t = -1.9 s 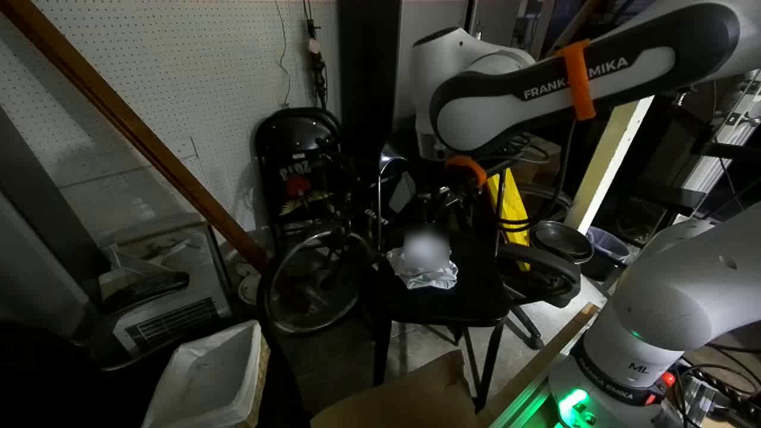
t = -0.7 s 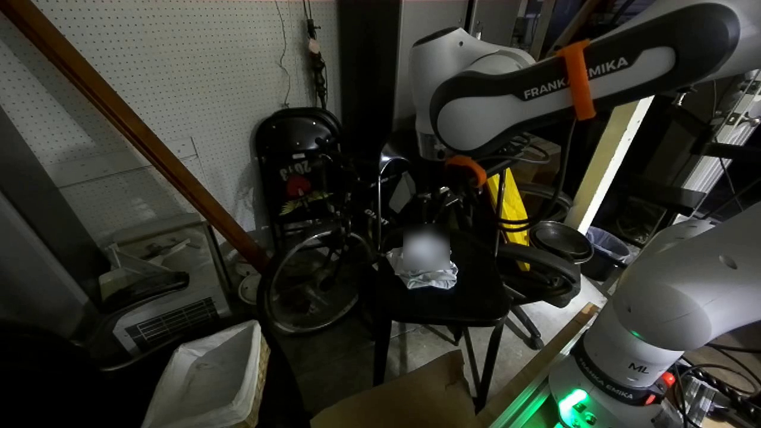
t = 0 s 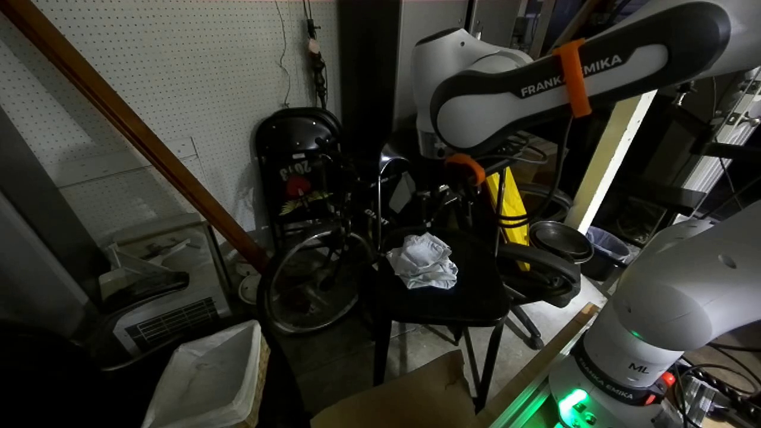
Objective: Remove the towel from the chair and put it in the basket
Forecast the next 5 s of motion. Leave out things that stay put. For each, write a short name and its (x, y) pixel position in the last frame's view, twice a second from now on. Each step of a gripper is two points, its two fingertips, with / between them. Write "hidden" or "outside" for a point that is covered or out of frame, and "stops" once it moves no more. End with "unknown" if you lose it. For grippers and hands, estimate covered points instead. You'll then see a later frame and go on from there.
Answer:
gripper: (465, 213)/(432, 230) (450, 211)/(420, 223) (449, 214)/(423, 222) (454, 228)/(432, 232) (458, 238)/(439, 241) (458, 239)/(439, 243) (454, 239)/(436, 242) (448, 240)/(430, 244) (444, 245)/(429, 250) (438, 248)/(426, 253) (436, 249)/(425, 254)

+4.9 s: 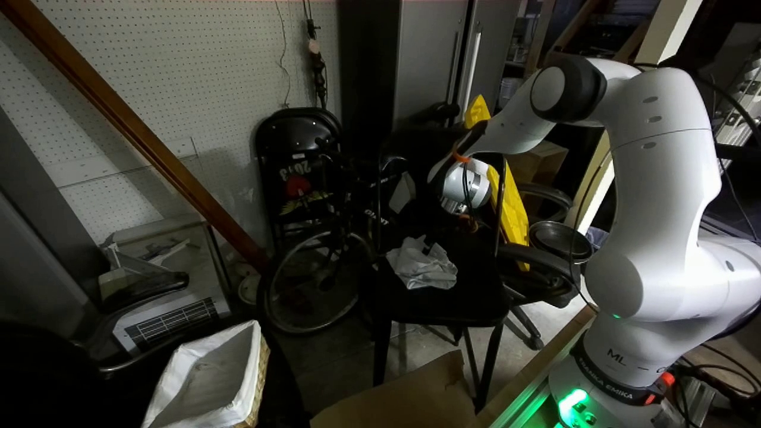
light gray towel: (422, 263) (421, 266) (416, 272) (415, 272) (413, 271) (399, 251) (367, 239) (323, 254) (289, 280) (255, 299) (235, 313)
gripper: (437, 249)/(426, 254) (428, 254)/(419, 259) (422, 262)/(414, 266) (418, 266)/(414, 268) (415, 264)/(413, 264) (404, 242)/(403, 243) (364, 223)/(363, 224) (318, 237)/(316, 238) (286, 266)/(284, 268) (251, 285)/(248, 287) (231, 295)/(229, 297)

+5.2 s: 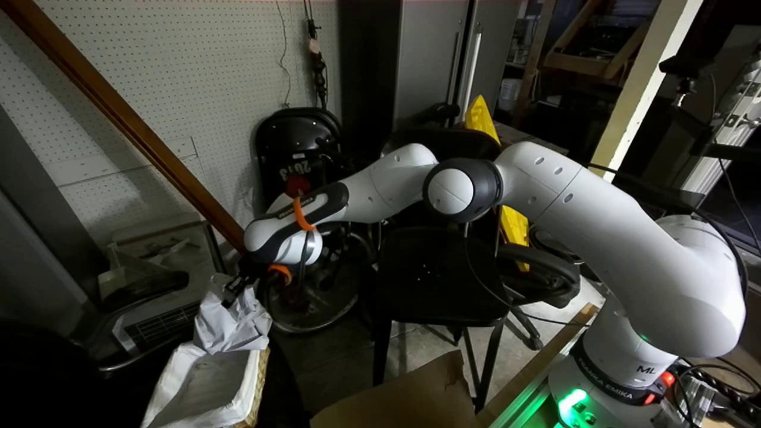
light gray towel: (231, 319) (232, 317) (233, 323) (228, 330) (213, 330) (204, 341) (208, 371) (212, 384) stops
gripper: (230, 303)/(227, 305) (231, 302)/(228, 304) (232, 308)/(230, 310) (225, 316)/(223, 318) (214, 325)/(212, 328) (199, 316)/(197, 319) (201, 318)/(196, 334) (232, 319)/(220, 341) (247, 309)/(227, 328) (280, 295)/(254, 312) (310, 294)/(280, 306)

